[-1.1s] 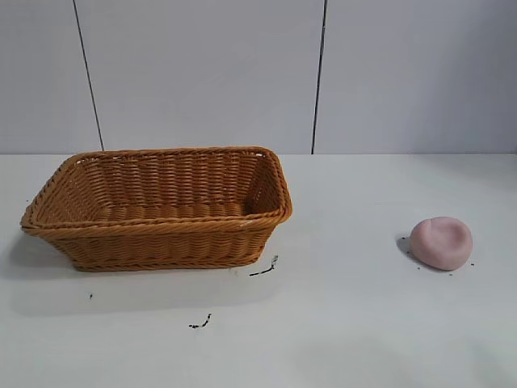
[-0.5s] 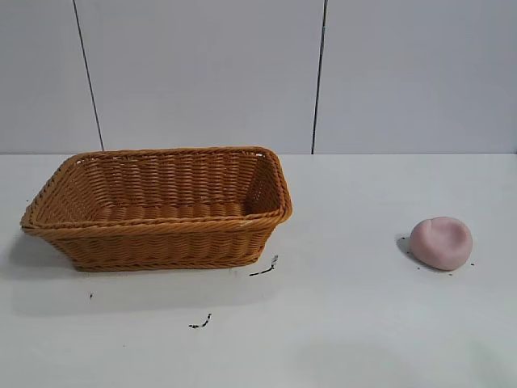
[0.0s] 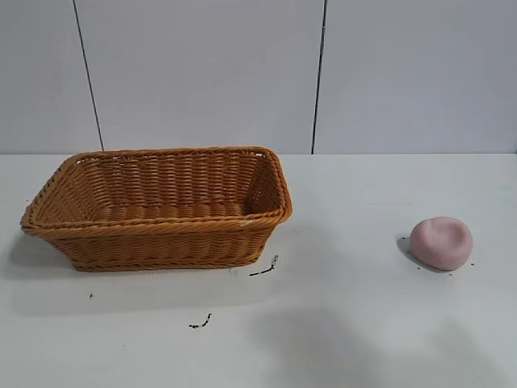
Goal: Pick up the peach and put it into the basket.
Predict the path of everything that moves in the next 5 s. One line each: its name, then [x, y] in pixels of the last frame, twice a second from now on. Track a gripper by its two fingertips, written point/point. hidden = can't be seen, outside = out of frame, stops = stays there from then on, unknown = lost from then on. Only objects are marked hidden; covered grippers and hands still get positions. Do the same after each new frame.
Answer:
pink peach: [441, 243] [441, 243] [441, 243] [441, 243] [443, 234] [431, 162] [334, 93] [237, 109] [211, 150] [185, 191] [172, 213]
black robot gripper: outside [457, 124]/[515, 120] [424, 167]/[493, 162] [398, 233]/[473, 224] [414, 239]/[460, 227] [413, 165]/[445, 149] [317, 94]/[351, 76] [243, 90]/[280, 74] [259, 93]/[307, 81] [275, 96]/[333, 87] [321, 95]/[386, 91]

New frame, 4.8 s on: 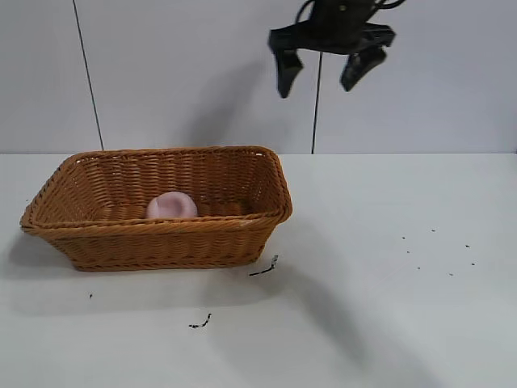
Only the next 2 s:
black robot gripper: [284, 98]/[347, 91] [361, 92]/[429, 91] [422, 68]/[500, 74] outside outside

